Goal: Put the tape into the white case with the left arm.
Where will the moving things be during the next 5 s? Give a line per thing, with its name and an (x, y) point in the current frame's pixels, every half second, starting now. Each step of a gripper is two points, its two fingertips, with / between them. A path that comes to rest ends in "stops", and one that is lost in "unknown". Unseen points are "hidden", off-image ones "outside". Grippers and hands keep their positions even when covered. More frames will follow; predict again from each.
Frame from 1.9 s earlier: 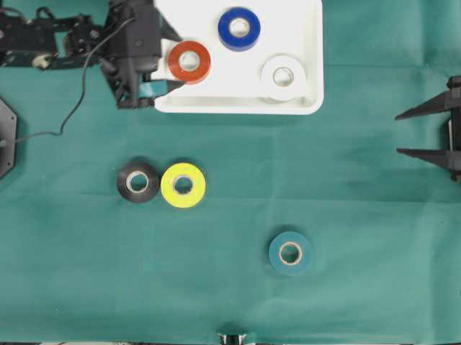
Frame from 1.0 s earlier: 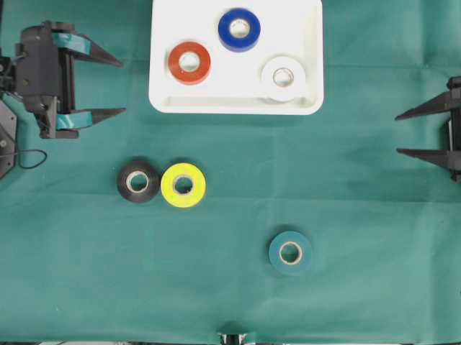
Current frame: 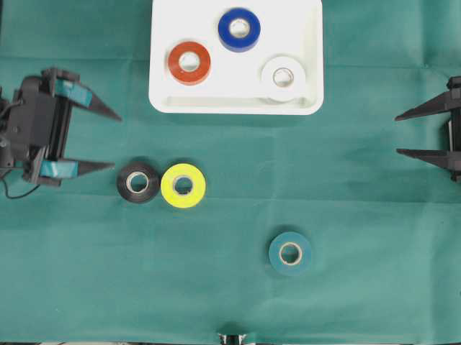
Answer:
black tape roll: (138, 182) (138, 182) (138, 182) (138, 182) (138, 182) (138, 182) (138, 182) (129, 180) (141, 164) (179, 127) (216, 93)
robot's left gripper: (121, 112)/(112, 164) (121, 129)/(109, 179) (136, 138)/(124, 184) (148, 142)/(136, 187) (152, 145)/(140, 188) (147, 163)/(145, 173) (146, 162)/(143, 173) (136, 161)/(133, 171) (143, 154)/(140, 165) (193, 100)/(191, 111) (238, 50)/(238, 61)

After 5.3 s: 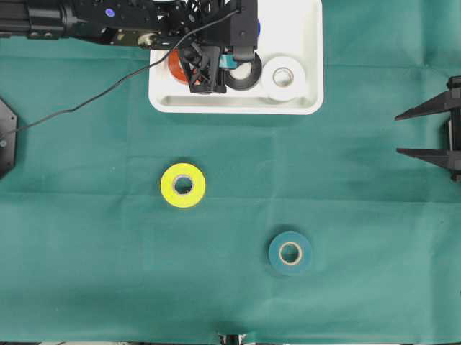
robot's left gripper: (247, 46)/(247, 57) (243, 32)/(243, 74) (226, 32)/(226, 78) (206, 57)/(202, 106) (177, 76)/(170, 127) (147, 84)/(143, 136) (126, 89)/(122, 143) (127, 95)/(122, 148) (147, 120)/(138, 170) (178, 137)/(166, 184) (195, 144)/(183, 189)

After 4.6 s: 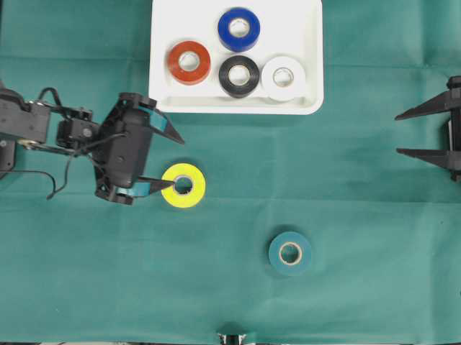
yellow tape roll: (183, 185) (183, 185) (183, 185) (184, 180) (183, 179) (181, 179) (182, 154) (188, 89) (194, 24) stops
robot's left gripper: (184, 139)/(172, 186) (196, 143)/(185, 187) (200, 144)/(190, 186) (198, 148)/(190, 182) (195, 160)/(192, 172) (190, 163)/(186, 176) (193, 132)/(190, 145) (200, 42)/(199, 56) outside/(198, 9) outside/(192, 8) outside/(187, 26)

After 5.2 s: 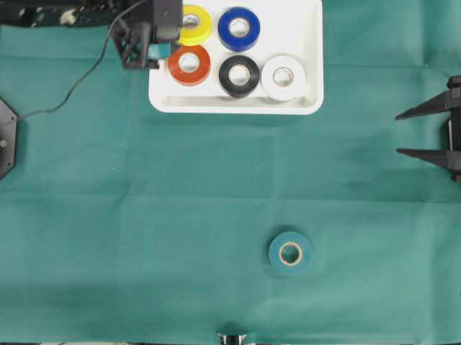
robot's left gripper: (182, 1)/(183, 43) (178, 55)/(174, 98) (168, 109)/(163, 154) (141, 124)/(133, 172) (146, 129)/(138, 176) (192, 146)/(183, 191) (225, 160)/(216, 203) (260, 177)/(250, 219) (287, 191)/(277, 232) (299, 213)/(289, 253) (302, 216)/(295, 254)

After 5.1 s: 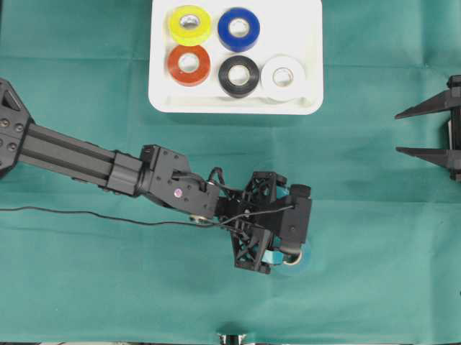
teal tape roll: (290, 253) (289, 252) (282, 236) (285, 170) (278, 123) (272, 76) (270, 48) (277, 37) (282, 34) stops
robot's left gripper: (301, 216)/(295, 254) (298, 229)/(296, 241) (293, 217)/(291, 230) (295, 146)/(294, 160) (289, 67)/(290, 80) (276, 26)/(277, 39) (273, 19)/(273, 33) (274, 2)/(276, 52) (259, 26)/(258, 78) (231, 66)/(227, 119) (195, 88)/(192, 143)

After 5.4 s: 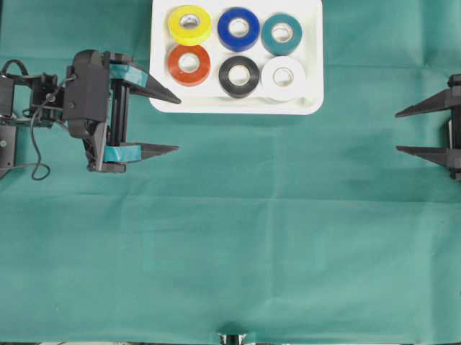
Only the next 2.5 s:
robot's left gripper: (179, 96)/(176, 151) (166, 93)/(163, 149) (139, 91)/(136, 147) (118, 90)/(114, 146) (101, 92)/(97, 148) (97, 94)/(93, 150)

